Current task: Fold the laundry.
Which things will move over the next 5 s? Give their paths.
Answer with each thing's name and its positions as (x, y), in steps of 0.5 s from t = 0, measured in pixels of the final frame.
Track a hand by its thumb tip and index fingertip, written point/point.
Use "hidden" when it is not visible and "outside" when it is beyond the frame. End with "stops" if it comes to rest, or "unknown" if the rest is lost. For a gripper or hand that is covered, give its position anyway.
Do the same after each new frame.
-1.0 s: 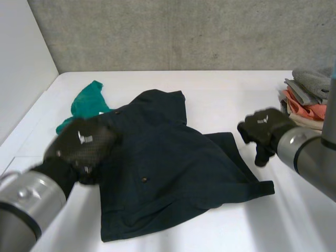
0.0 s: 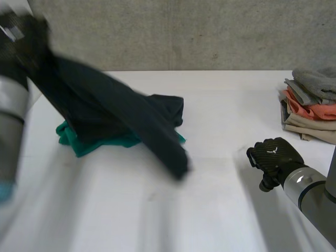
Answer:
dark navy shorts: (113, 108) (116, 119) (159, 161) (159, 147) (171, 127) (181, 89) (176, 55) (183, 96) (189, 129) (190, 126) (192, 124)
left gloved robot hand: (36, 67)/(47, 45) outside (149, 169)/(163, 142) (113, 190)/(126, 164) (113, 112)/(122, 90) (111, 59)/(120, 43) (112, 57)/(120, 36) (118, 122)/(131, 97) (125, 170)/(141, 144) (134, 151)/(145, 135) (131, 142)/(143, 125)
right gloved robot hand: (264, 188)/(253, 164) (270, 176)/(257, 151) (253, 175)/(236, 147) (239, 166)/(223, 145) (259, 122)/(248, 109) (277, 67)/(268, 55) (267, 56)/(257, 43) (260, 119)/(248, 104) (255, 169)/(243, 153) (261, 165)/(249, 149) (262, 164)/(249, 148)

